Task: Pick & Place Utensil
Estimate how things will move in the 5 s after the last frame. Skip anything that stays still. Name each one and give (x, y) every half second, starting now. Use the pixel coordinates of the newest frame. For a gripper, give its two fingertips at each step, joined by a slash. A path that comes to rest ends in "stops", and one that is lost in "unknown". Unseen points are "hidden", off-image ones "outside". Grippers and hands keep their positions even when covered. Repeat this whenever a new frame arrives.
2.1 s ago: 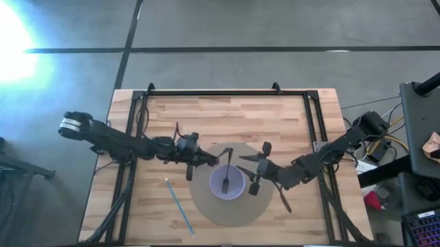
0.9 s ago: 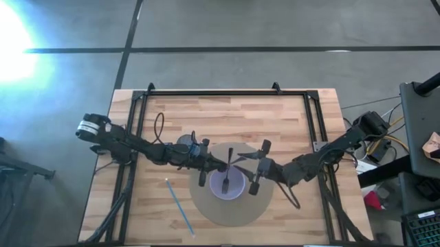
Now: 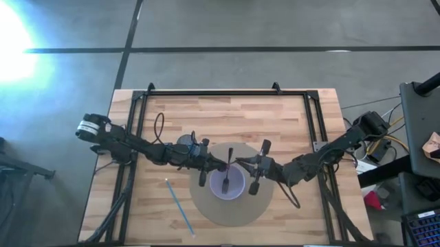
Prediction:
iridescent spoon: (232, 163) (232, 163) (233, 163) (234, 163) (237, 162) (245, 159) (252, 159) (250, 162) (248, 155) (247, 163) (244, 166)
robot's left gripper: (226, 165)/(226, 165) (226, 164)/(226, 167) (226, 163)/(226, 170) (226, 163)/(226, 170) (223, 160)/(223, 168) (219, 158)/(219, 166) stops
robot's right gripper: (236, 159)/(236, 159) (236, 160)/(236, 159) (236, 160)/(236, 159) (236, 161)/(236, 160) (238, 161)/(238, 161) (247, 155)/(247, 155) (257, 153)/(257, 153) (254, 156)/(254, 156) (253, 145)/(253, 145) (250, 152)/(250, 152) (241, 159)/(241, 159)

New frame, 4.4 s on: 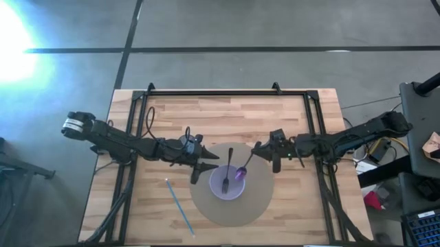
iridescent spoon: (247, 162) (244, 165) (241, 169) (239, 170) (238, 170) (237, 172) (234, 175) stops
robot's left gripper: (219, 159)/(219, 166) (219, 159)/(219, 166) (219, 159)/(219, 166) (219, 159)/(218, 166) (219, 159)/(218, 166) (219, 159)/(218, 167) (219, 159)/(218, 166) (217, 157)/(217, 165) (207, 156)/(207, 163) (195, 171)/(192, 179) (186, 187)/(182, 195)
robot's right gripper: (251, 151)/(251, 150) (242, 158)/(242, 157) (240, 161)/(240, 161) (240, 160)/(240, 160) (238, 162)/(238, 161) (239, 162)/(239, 162) (239, 164)/(240, 161) (240, 165)/(241, 161) (247, 166)/(248, 160) (257, 161)/(257, 156) (265, 157)/(263, 153)

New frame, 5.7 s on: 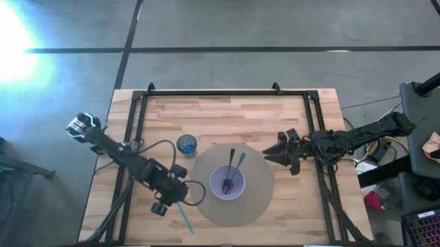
blue straw: (180, 208) (180, 208) (180, 207) (181, 204) (181, 200) (181, 198) (179, 200) (177, 189) (179, 177) (180, 161) (181, 145)
robot's left gripper: (180, 195)/(176, 202) (175, 195)/(171, 202) (174, 191)/(171, 198) (174, 190)/(171, 196) (173, 190)/(171, 195) (169, 194)/(169, 194) (166, 194)/(166, 194) (161, 184)/(161, 184) (162, 170)/(162, 170) (167, 160)/(167, 160) (164, 140)/(164, 140)

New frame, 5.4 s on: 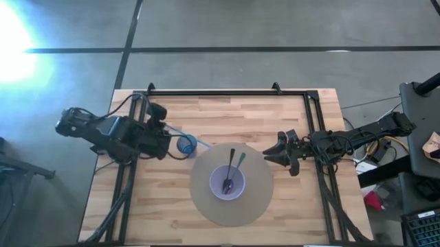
blue straw: (181, 132) (178, 126) (174, 119) (170, 114) (170, 119) (170, 123) (172, 128) (173, 131) (173, 132) (175, 135) (176, 137)
robot's left gripper: (165, 125)/(165, 125) (164, 110)/(164, 110) (163, 103)/(163, 103) (162, 105)/(162, 105) (164, 111)/(164, 111) (160, 114)/(160, 114) (164, 121)/(164, 121) (170, 126)/(170, 126) (171, 128)/(171, 128) (171, 130)/(168, 131) (174, 129)/(168, 133)

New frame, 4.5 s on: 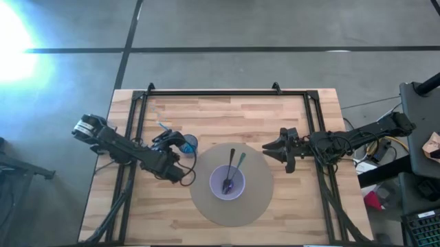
robot's left gripper: (171, 130)/(168, 131) (174, 129)/(168, 133) (173, 133)/(169, 139) (175, 133)/(171, 140) (181, 136)/(180, 146) (176, 131)/(176, 137) (176, 138)/(176, 139) (172, 149)/(172, 149) (167, 153)/(167, 153) (163, 152)/(163, 152) (166, 158)/(166, 158)
robot's right gripper: (263, 151)/(262, 147) (263, 151)/(262, 147) (263, 151)/(262, 147) (263, 151)/(262, 147) (265, 141)/(265, 136) (276, 131)/(275, 125) (287, 130)/(287, 124) (286, 133)/(286, 130) (290, 126)/(290, 126) (290, 129)/(290, 129) (283, 133)/(283, 133)

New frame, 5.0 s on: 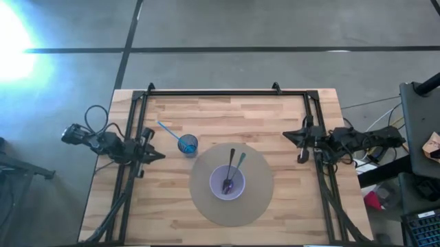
robot's right gripper: (283, 133)/(283, 133) (280, 136)/(280, 136) (276, 140)/(276, 140) stops

